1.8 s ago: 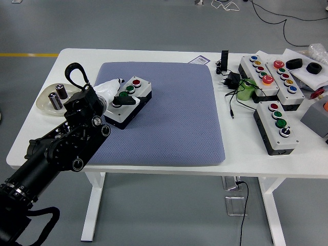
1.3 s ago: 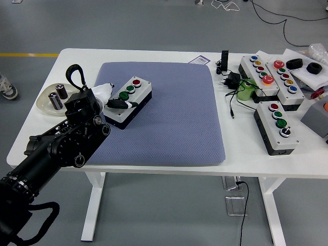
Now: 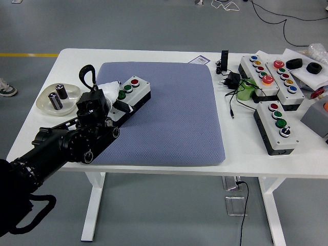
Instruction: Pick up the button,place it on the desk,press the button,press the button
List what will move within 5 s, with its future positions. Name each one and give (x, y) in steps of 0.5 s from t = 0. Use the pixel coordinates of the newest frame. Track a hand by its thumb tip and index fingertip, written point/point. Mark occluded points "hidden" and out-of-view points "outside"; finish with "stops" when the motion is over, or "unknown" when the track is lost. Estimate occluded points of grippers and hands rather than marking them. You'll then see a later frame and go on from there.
grey and black push-button box: (126, 101) (127, 104) (155, 99) (163, 106) (164, 119) (161, 126) (160, 127) stops
white and black robot hand: (132, 111)/(120, 83) (131, 115)/(124, 86) (157, 111)/(153, 80) (162, 119)/(168, 87) (160, 132)/(171, 101) (157, 138)/(169, 109) (164, 113)/(170, 76) (173, 81)/(172, 34) (158, 100)/(169, 66) (151, 122)/(167, 101) (153, 132)/(166, 114)

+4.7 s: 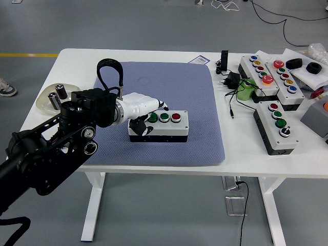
white and black robot hand: (152, 129)/(168, 110) (153, 134)/(166, 116) (152, 134)/(165, 116) (148, 126)/(161, 110) (149, 130)/(162, 114) (151, 133)/(165, 116) (159, 130)/(172, 115) (161, 131)/(175, 116) (161, 131)/(174, 116) (164, 94)/(171, 71) (99, 6)/(91, 3)

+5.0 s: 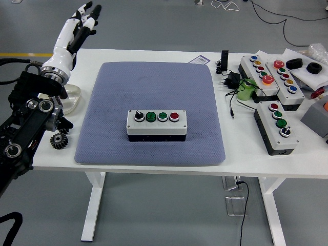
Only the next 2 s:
white and black robot hand: (99, 6)/(91, 3) (74, 38)/(90, 45) (78, 45)/(93, 51) stops

